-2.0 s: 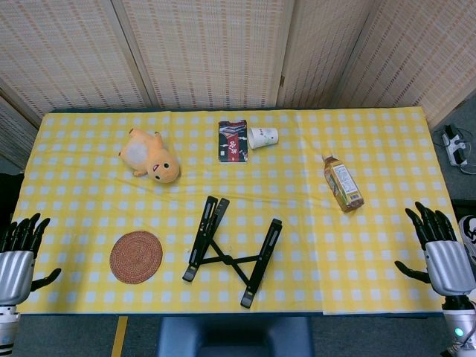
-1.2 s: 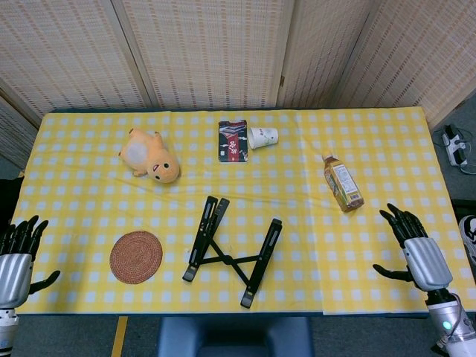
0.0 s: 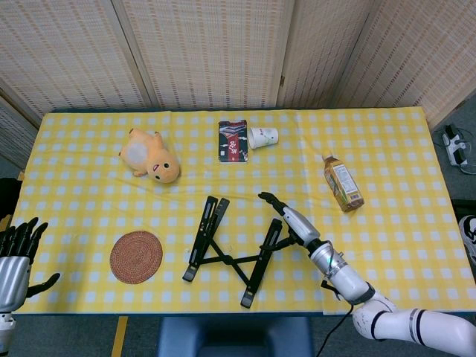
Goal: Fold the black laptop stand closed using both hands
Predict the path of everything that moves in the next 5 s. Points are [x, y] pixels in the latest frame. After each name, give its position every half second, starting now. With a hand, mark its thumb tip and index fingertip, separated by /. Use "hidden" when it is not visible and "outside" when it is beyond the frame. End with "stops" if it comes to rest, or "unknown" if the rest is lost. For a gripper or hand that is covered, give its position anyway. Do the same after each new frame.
black folding laptop stand: [231, 250] [227, 252] [221, 257] [221, 257] [221, 257] [221, 257] [220, 256] [220, 255] [221, 260] stops
left robot hand: [59, 274]/[48, 223] [64, 268]/[54, 219] [96, 254]/[95, 205] [133, 250]/[140, 204] [170, 251]/[183, 209] [186, 250]/[200, 213] [188, 251]/[196, 221] [184, 260]/[194, 232] [182, 268]/[195, 238] [179, 264]/[192, 231] [184, 261]/[190, 238]
right robot hand: [260, 247]/[258, 196] [234, 231]/[233, 181] [229, 236]/[223, 184] [252, 242]/[243, 186] [275, 261]/[268, 204] [260, 266]/[257, 214] [251, 258]/[246, 206] [252, 243]/[243, 191] [254, 241]/[241, 188] [270, 250]/[262, 196] [273, 256]/[268, 202]

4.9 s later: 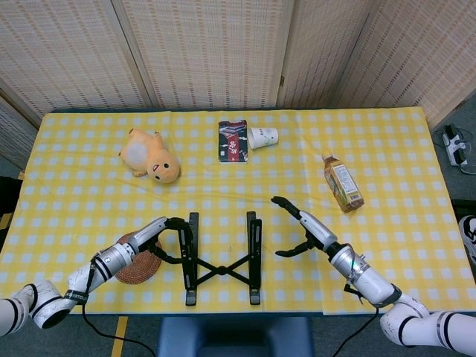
black folding laptop stand: [222, 260] [221, 263] [219, 268] [219, 268] [219, 268] [220, 268] [221, 269] [219, 270] [222, 273] stops
left robot hand: [186, 260]/[192, 237] [178, 269]/[183, 243] [167, 284]/[172, 264] [164, 303]/[169, 281] [164, 308]/[170, 287] [164, 309]/[170, 288] [165, 306]/[171, 284] [162, 302]/[175, 268] [166, 302]/[179, 274] [172, 305]/[182, 282] [178, 300]/[185, 287]
right robot hand: [275, 253]/[271, 199] [267, 272]/[255, 218] [265, 312]/[234, 252] [269, 315]/[238, 255] [271, 320]/[239, 266] [271, 315]/[241, 272] [271, 316]/[241, 276] [270, 323]/[234, 273] [270, 325]/[238, 273] [274, 319]/[242, 262] [276, 314]/[246, 257]

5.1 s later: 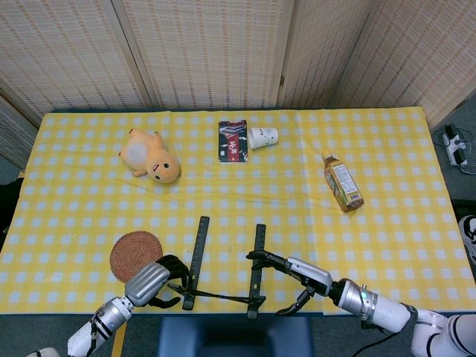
left robot hand: [180, 299]/[185, 288] [182, 297]/[187, 290] [184, 298]/[187, 291] [184, 298]/[193, 284] [178, 297]/[191, 273] [170, 290]/[183, 264] [164, 268]/[177, 241] [171, 248]/[192, 216] [186, 240]/[207, 205] [190, 242]/[212, 208] [192, 245]/[213, 210]
right robot hand: [276, 313]/[246, 257] [277, 312]/[248, 257] [277, 312]/[248, 257] [279, 313]/[251, 254] [271, 321]/[240, 265] [254, 297]/[234, 242] [269, 245]/[266, 191] [282, 269]/[265, 218] [284, 278]/[262, 235] [274, 280]/[248, 242] [264, 274]/[250, 258]

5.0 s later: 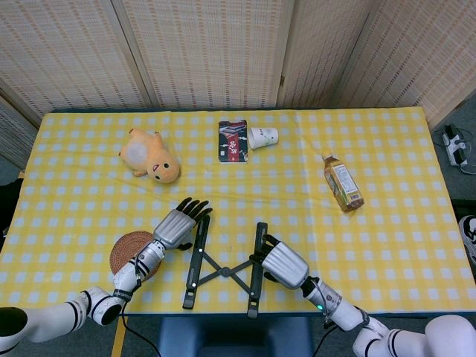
left robot hand: [192, 245]/[213, 210] [192, 246]/[213, 211] [192, 248]/[211, 211] [193, 248]/[212, 212] [194, 250]/[214, 213] [200, 253]/[218, 216] [206, 256]/[224, 218] [201, 251]/[217, 212] [186, 244]/[200, 202] [177, 242]/[188, 199] [173, 242]/[183, 199]
right robot hand: [264, 274]/[250, 258] [260, 280]/[246, 267] [260, 280]/[246, 267] [265, 280]/[249, 266] [258, 278]/[244, 265] [252, 275]/[237, 263] [246, 274]/[231, 263] [244, 279]/[222, 266] [241, 287]/[207, 273] [238, 287]/[204, 278] [238, 287]/[203, 279]

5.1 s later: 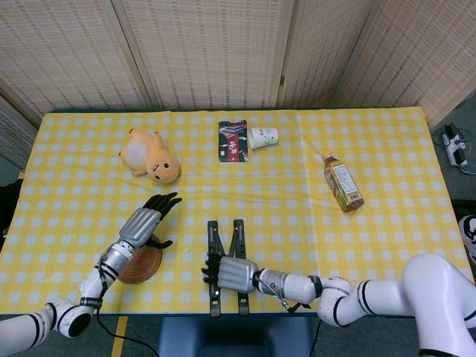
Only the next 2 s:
left robot hand: [173, 242]/[182, 199] [171, 242]/[181, 200] [172, 242]/[182, 199] [168, 238]/[177, 195] [132, 224]/[134, 179]
right robot hand: [238, 287]/[203, 280] [237, 287]/[207, 280] [240, 285]/[211, 277] [242, 282]/[205, 265] [286, 254]/[255, 219]

